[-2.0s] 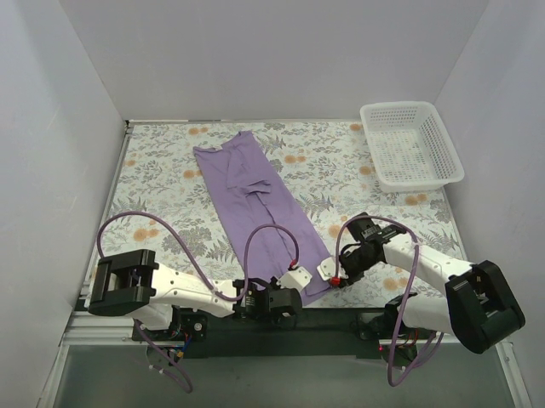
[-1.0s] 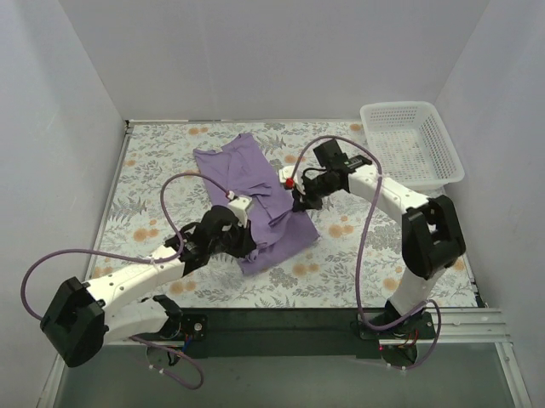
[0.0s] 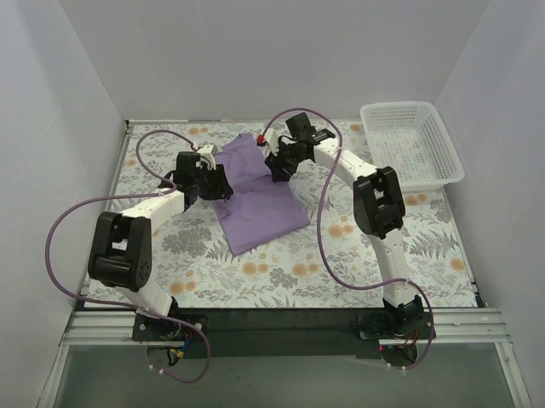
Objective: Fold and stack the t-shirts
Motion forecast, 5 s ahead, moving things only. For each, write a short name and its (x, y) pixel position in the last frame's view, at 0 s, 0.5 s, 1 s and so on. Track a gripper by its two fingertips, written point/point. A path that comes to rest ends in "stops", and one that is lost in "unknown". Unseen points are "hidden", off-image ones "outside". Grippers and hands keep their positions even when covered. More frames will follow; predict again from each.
purple t-shirt: (253, 195) (253, 195) (253, 195) (253, 195) (255, 204) (260, 215) (253, 193) (243, 182) (241, 180) (233, 175) (231, 176)
robot's left gripper: (223, 191)/(232, 191) (228, 190)/(242, 196) (249, 245)/(256, 259) (249, 242)/(253, 250) (259, 259)/(260, 261) (257, 253)/(258, 255) (225, 188)/(227, 189) (217, 170)/(219, 172) (208, 167)/(210, 168) (198, 157)/(200, 158) (192, 154)/(202, 157)
robot's right gripper: (274, 180)/(278, 169) (297, 190)/(301, 166) (304, 237)/(296, 216) (294, 225)/(293, 220) (305, 235)/(305, 235) (304, 226)/(304, 226) (263, 164)/(263, 164) (250, 154)/(250, 154) (249, 143)/(249, 143) (239, 135)/(239, 135) (235, 141)/(243, 129)

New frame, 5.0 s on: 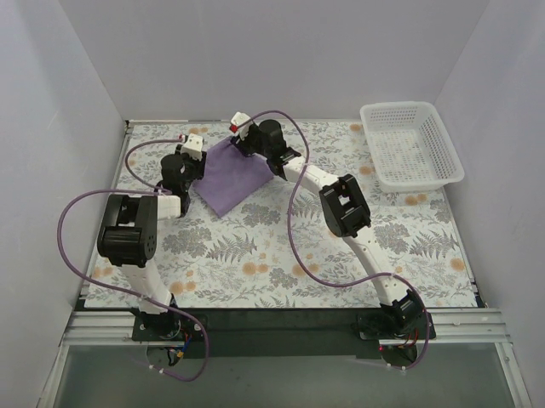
purple t-shirt: (231, 176) (231, 176) (221, 175) (196, 173) (186, 172) (184, 172) (178, 174) (157, 173) stops
robot's left gripper: (192, 154)/(202, 157) (175, 148)/(199, 142) (199, 191)/(207, 182) (158, 175)/(166, 170) (150, 147)/(168, 137) (217, 176)/(236, 172) (208, 178)/(213, 177) (181, 187)/(186, 188) (186, 169)/(192, 169) (196, 178)/(203, 177) (198, 162)/(206, 160)
robot's right gripper: (235, 141)/(243, 129) (251, 148)/(258, 127) (296, 221)/(298, 208) (306, 217)/(308, 203) (311, 220)/(314, 206) (318, 219)/(323, 205) stops

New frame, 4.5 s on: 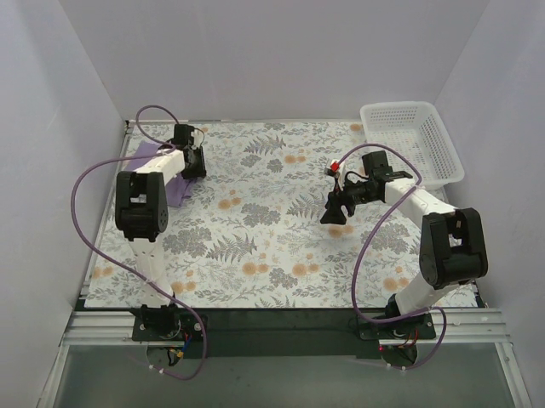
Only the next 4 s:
robot's left gripper: (196, 177)/(203, 176) (197, 160)/(206, 159) (210, 151)/(222, 148) (190, 135)/(200, 133) (193, 154)/(201, 152) (204, 146)/(220, 140) (193, 133)/(213, 125) (160, 198)/(183, 187) (165, 201)/(190, 192)
robot's right gripper: (320, 221)/(325, 207) (320, 222)/(325, 209) (321, 223)/(326, 210) (322, 223)/(327, 210) (322, 224)/(326, 211) (322, 225)/(327, 212) (329, 221)/(337, 204) (380, 184)/(411, 177) (399, 188)/(433, 188)

